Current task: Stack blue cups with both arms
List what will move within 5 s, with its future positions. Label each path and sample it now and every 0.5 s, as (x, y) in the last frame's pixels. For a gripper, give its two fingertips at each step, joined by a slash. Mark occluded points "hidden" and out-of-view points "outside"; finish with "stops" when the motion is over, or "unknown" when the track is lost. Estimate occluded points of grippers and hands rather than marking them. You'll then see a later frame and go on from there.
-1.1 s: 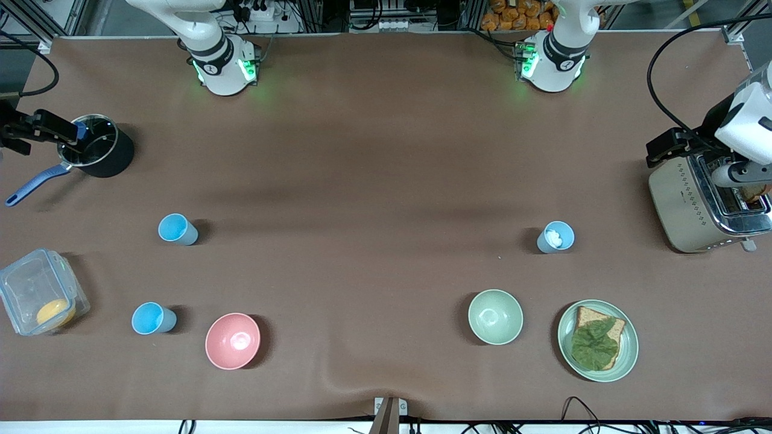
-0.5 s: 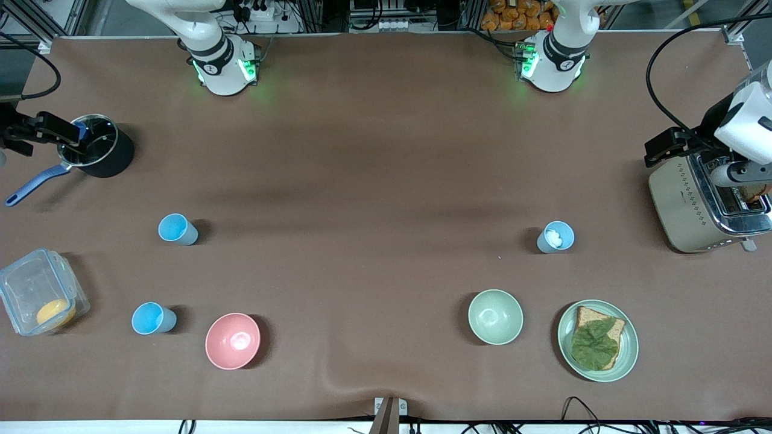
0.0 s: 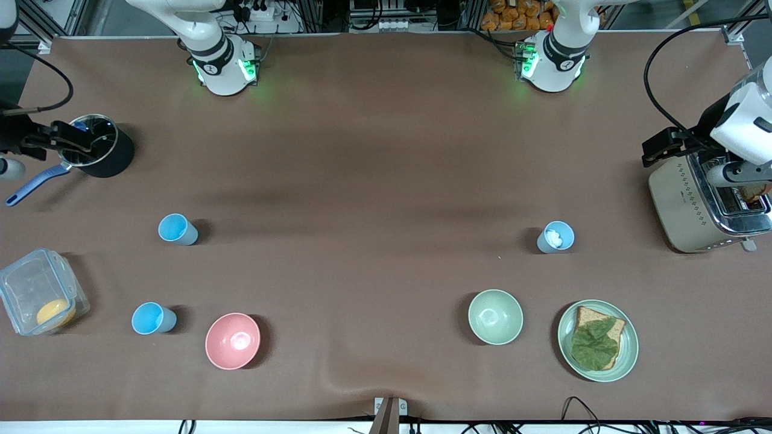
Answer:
blue cup: (179, 229) (179, 229) (179, 229) (179, 229) (179, 229) (179, 229) (178, 229) (174, 228) (173, 227) (210, 219) (251, 208)
pale blue cup with white contents: (555, 237) (555, 237) (555, 237) (555, 237) (555, 237) (552, 237) (539, 233) (468, 209) (403, 188) (387, 193) (385, 197)
robot's left gripper: (646, 163)/(698, 159) (629, 185)/(676, 182) (592, 216)/(632, 213) (566, 234)/(601, 232) (556, 237)/(588, 235) (559, 236)/(574, 235) (555, 236)/(556, 236) (479, 212)/(480, 212) (413, 186)/(414, 185) (395, 191)/(396, 191) (388, 203)/(405, 199)
robot's right gripper: (48, 156)/(95, 154) (63, 167)/(108, 165) (89, 192)/(129, 191) (115, 211)/(149, 212) (135, 224)/(166, 226) (151, 226)/(179, 228) (172, 229)/(178, 229) (174, 229)/(175, 230) (166, 229)/(168, 229) (202, 225)/(204, 225) (241, 209)/(243, 209)

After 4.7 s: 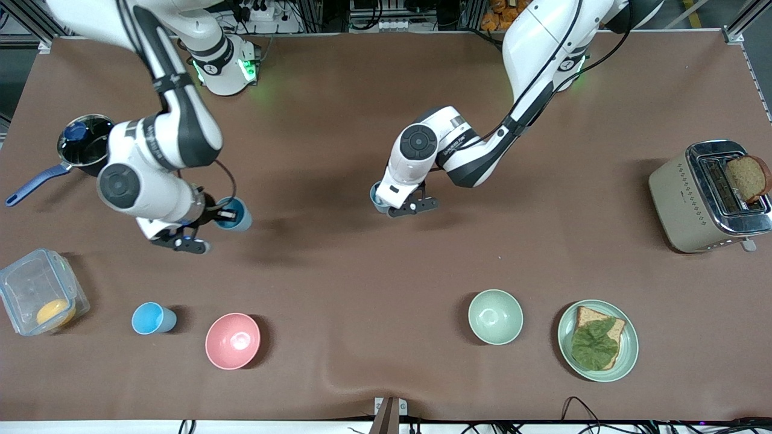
blue cup: (234, 215) (264, 204) (329, 191) (371, 185) (384, 186) stops
robot's left gripper: (393, 195)/(397, 194) (399, 207)/(427, 199) (497, 210)/(538, 200) (570, 204)/(615, 192) (606, 192)/(654, 182) (616, 185)/(664, 174) (620, 177)/(668, 166) (627, 165)/(675, 152) (636, 154)/(684, 141) (639, 147)/(688, 134) (640, 142)/(691, 133)
robot's right gripper: (227, 216)/(229, 217) (259, 203)/(260, 204) (325, 182)/(326, 184) (366, 183)/(368, 184) (376, 183)/(378, 184) (376, 184)/(382, 188) (329, 186)/(358, 203) (192, 212)/(230, 216) (85, 193)/(127, 194) (51, 170)/(97, 171) (44, 155)/(93, 157)

